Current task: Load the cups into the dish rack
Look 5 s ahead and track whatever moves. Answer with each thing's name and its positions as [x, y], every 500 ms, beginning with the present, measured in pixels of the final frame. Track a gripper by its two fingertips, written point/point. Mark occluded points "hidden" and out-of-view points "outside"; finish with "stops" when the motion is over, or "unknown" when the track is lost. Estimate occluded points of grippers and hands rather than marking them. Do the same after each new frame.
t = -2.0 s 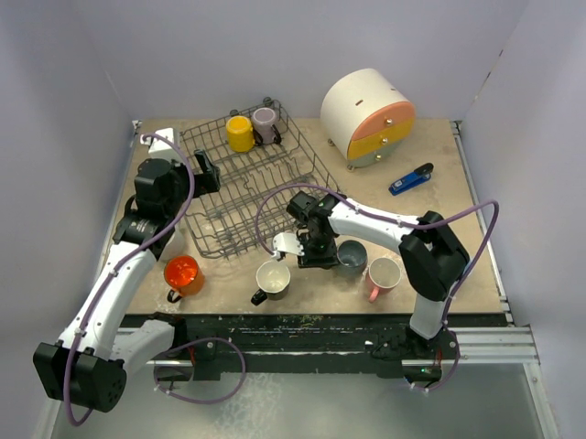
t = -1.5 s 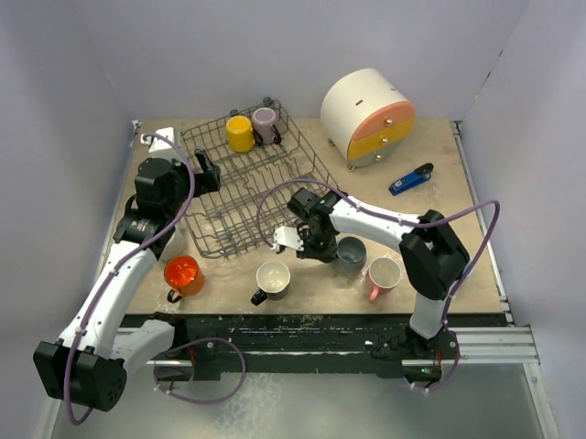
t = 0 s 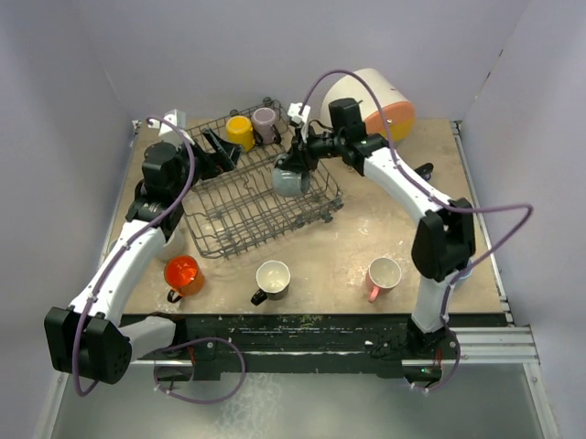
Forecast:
gray-blue mug: [290, 180] [280, 191] [276, 195] [278, 195] [278, 196] [282, 198] [281, 201] [280, 203] [279, 206] [279, 206] [273, 198]
robot's left gripper: [216, 154]/[241, 146] [212, 168]/[237, 158] [227, 189]/[243, 182] [233, 195]/[250, 187] [236, 192]/[253, 184] [258, 190]/[271, 171] [272, 186]/[281, 168] [277, 193]/[284, 180] [281, 197]/[283, 192] [280, 197]/[282, 193] [273, 190]/[276, 186]
robot's right gripper: [281, 166]/[282, 162] [268, 176]/[270, 173] [267, 180]/[269, 177] [273, 182]/[275, 178] [277, 183]/[279, 180] [291, 192]/[293, 188] [290, 194]/[291, 190] [287, 198]/[288, 194] [283, 203]/[284, 199] [283, 206]/[284, 195] [289, 186]/[292, 171]

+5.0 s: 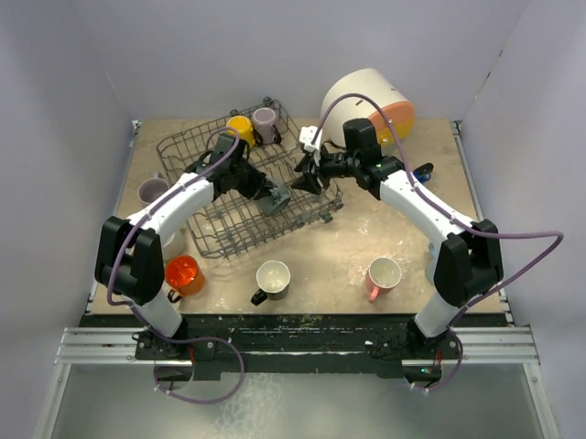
gray-blue mug: [273, 198] [254, 179] [230, 163] [215, 153] [209, 148] [206, 146] [202, 146] [201, 147] [204, 144] [212, 148] [212, 159]
robot's left gripper: [272, 189]/[275, 185] [254, 169]/[257, 165] [227, 154]/[230, 150] [216, 140]/[218, 137] [213, 135]/[216, 132] [210, 131]/[213, 128] [207, 135]/[210, 132] [204, 135]/[207, 133] [200, 126]/[204, 124] [209, 130]/[213, 129] [210, 143]/[214, 142]
robot's right gripper: [292, 185]/[295, 171] [306, 179]/[310, 167] [306, 178]/[309, 168] [308, 181]/[311, 172] [309, 180]/[312, 171] stops

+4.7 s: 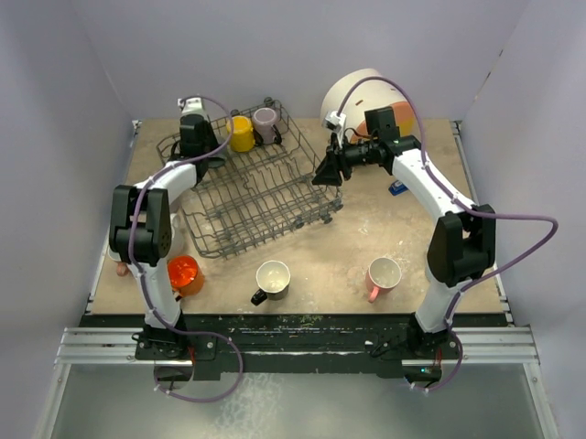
gray-blue mug: [212, 154] [212, 164] [212, 172] [212, 173] [212, 172] [212, 172] [212, 172] [212, 172] [212, 173] [212, 174] [214, 158]
robot's left gripper: [209, 136]/[213, 135] [210, 146]/[214, 146] [210, 157]/[215, 157] [210, 169]/[217, 168] [215, 185]/[217, 185] [207, 167]/[210, 166] [203, 149]/[217, 141] [211, 153]/[227, 145] [215, 166]/[229, 160] [219, 167]/[220, 166] [219, 154]/[222, 154]
robot's right gripper: [312, 182]/[316, 173] [312, 183]/[316, 174] [313, 185]/[316, 176] [313, 185]/[316, 176] [313, 185]/[316, 176] [313, 185]/[316, 176] [305, 184]/[308, 175] [304, 184]/[306, 176] [305, 189]/[307, 181] stops

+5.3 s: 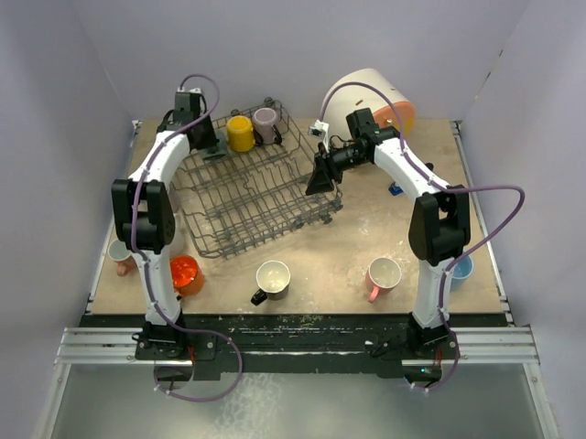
robot's left gripper: [214, 143]/[217, 142] [214, 150]/[218, 150] [214, 155]/[218, 155] [214, 159]/[221, 159] [214, 165]/[221, 164] [220, 162]/[227, 161] [216, 158]/[223, 156] [213, 165]/[220, 163] [221, 164]/[225, 163] [225, 153]/[228, 151] [233, 160]/[236, 158]

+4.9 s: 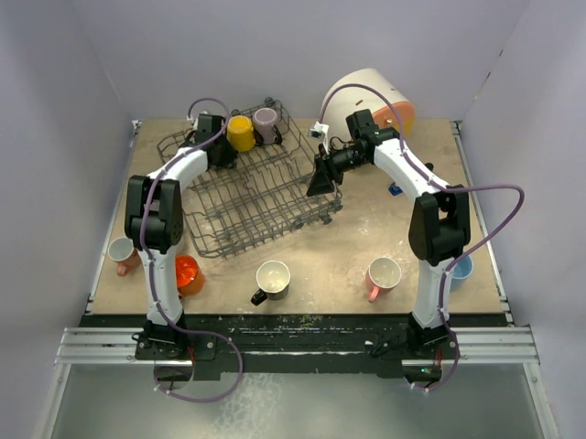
robot's left gripper: [233, 159]/[235, 157] [233, 160]/[236, 158] [229, 163]/[234, 159] [218, 159]/[226, 155] [194, 169]/[199, 166] [199, 173]/[203, 170] [207, 171]/[211, 167] [207, 172]/[211, 169] [195, 152]/[200, 148] [208, 158]/[221, 150] [216, 161]/[231, 154]
robot's right gripper: [307, 194]/[309, 186] [307, 194]/[309, 186] [307, 194]/[309, 186] [307, 195]/[310, 187] [307, 195]/[310, 187] [307, 195]/[310, 187] [307, 195]/[310, 187] [305, 188]/[308, 179] [261, 172]/[265, 164] [263, 153]/[270, 146] [299, 143]/[306, 136]

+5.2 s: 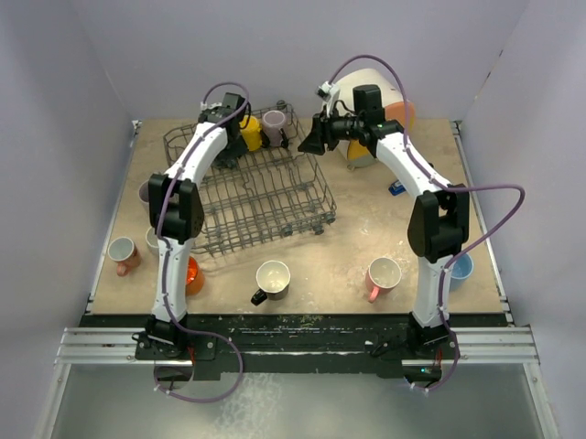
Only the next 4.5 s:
gray-blue mug: [220, 151] [224, 150] [227, 147] [226, 141] stops
robot's left gripper: [222, 164]/[237, 157] [229, 169]/[232, 168] [231, 166]/[234, 164] [234, 154]/[237, 151] [234, 155]/[240, 151] [232, 153]/[244, 145] [217, 134]/[235, 127] [162, 145]/[195, 137] [181, 157]/[206, 149] [219, 155]/[219, 155]
robot's right gripper: [299, 149]/[305, 142] [298, 155]/[304, 149] [299, 155]/[304, 149] [300, 156]/[306, 150] [300, 156]/[306, 150] [300, 157]/[305, 151] [305, 162]/[309, 153] [315, 156]/[318, 141] [325, 182]/[326, 163] [325, 187]/[326, 169]

